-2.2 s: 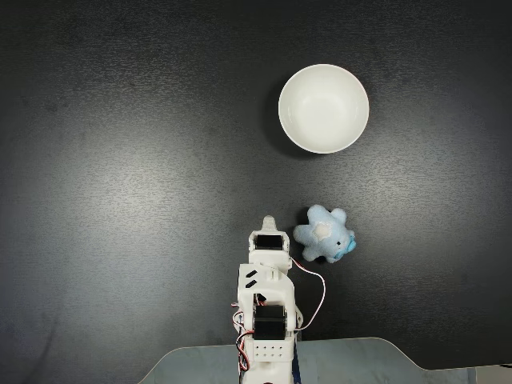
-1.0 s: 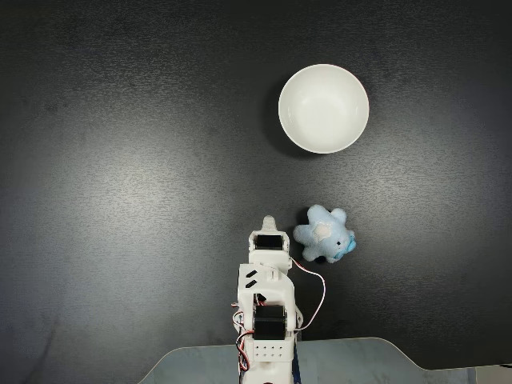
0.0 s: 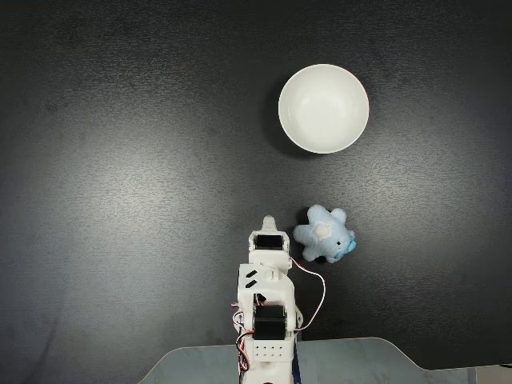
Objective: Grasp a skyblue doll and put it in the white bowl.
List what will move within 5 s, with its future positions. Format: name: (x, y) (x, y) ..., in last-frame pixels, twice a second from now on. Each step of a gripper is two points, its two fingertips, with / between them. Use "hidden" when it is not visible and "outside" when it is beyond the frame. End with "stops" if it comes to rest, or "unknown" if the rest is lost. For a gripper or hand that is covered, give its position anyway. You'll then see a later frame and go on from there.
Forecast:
white robot gripper: (269, 217)/(270, 219) (269, 217)/(270, 219) (257, 205)/(259, 208) outside outside (360, 223)/(364, 227) (399, 195)/(403, 199) (417, 209)/(421, 211) (368, 237)/(371, 241) (361, 247)/(364, 252) (355, 225)/(361, 256)

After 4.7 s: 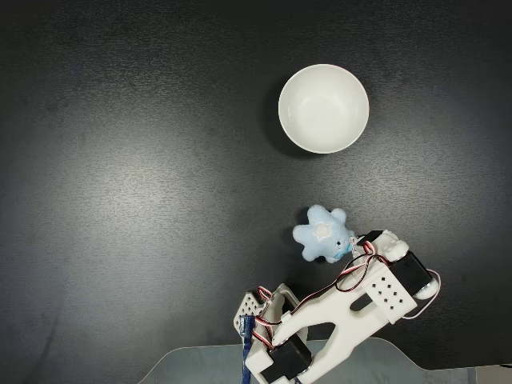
sky-blue plush doll: (324, 234) (324, 234) (324, 234) (324, 234) (324, 234) (324, 234) (324, 234) (324, 235) (344, 247) (344, 247) (352, 236)
white robot gripper: (358, 251)/(362, 256) (353, 208)/(361, 256) (338, 204)/(356, 256) (315, 196)/(340, 246) (306, 197)/(335, 247) (315, 202)/(345, 251) (310, 206)/(340, 252) (308, 207)/(340, 252) (333, 242)/(341, 253) (333, 242)/(341, 253) (325, 217)/(354, 256)

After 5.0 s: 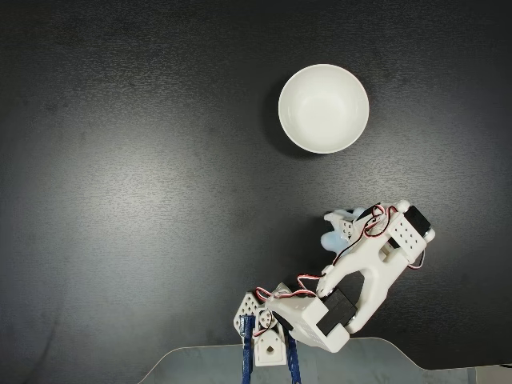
sky-blue plush doll: (352, 236) (366, 221) (373, 216) (382, 219) (394, 224) (404, 224) (408, 202) (373, 138) (338, 118) (336, 115) (322, 110)
white robot gripper: (325, 217)/(354, 256) (340, 200)/(367, 240) (349, 194)/(374, 235) (361, 204)/(380, 235) (380, 219)/(389, 234) (391, 222)/(398, 232) (393, 200)/(400, 210) (357, 134)/(361, 146) (324, 112)/(326, 124) (322, 109)/(324, 121) (306, 77)/(323, 119)

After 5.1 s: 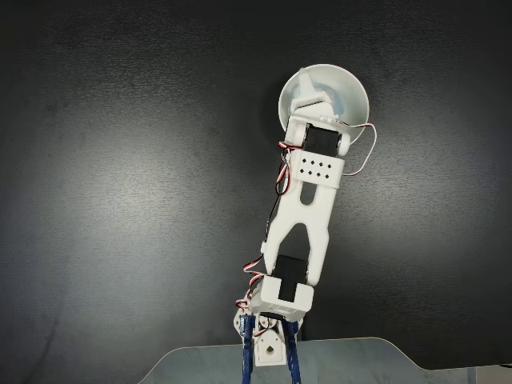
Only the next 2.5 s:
white robot gripper: (302, 70)/(323, 119) (315, 39)/(326, 109) (277, 151)/(285, 181) (262, 202)/(268, 213) (264, 212)/(268, 220) (265, 223)/(267, 226)

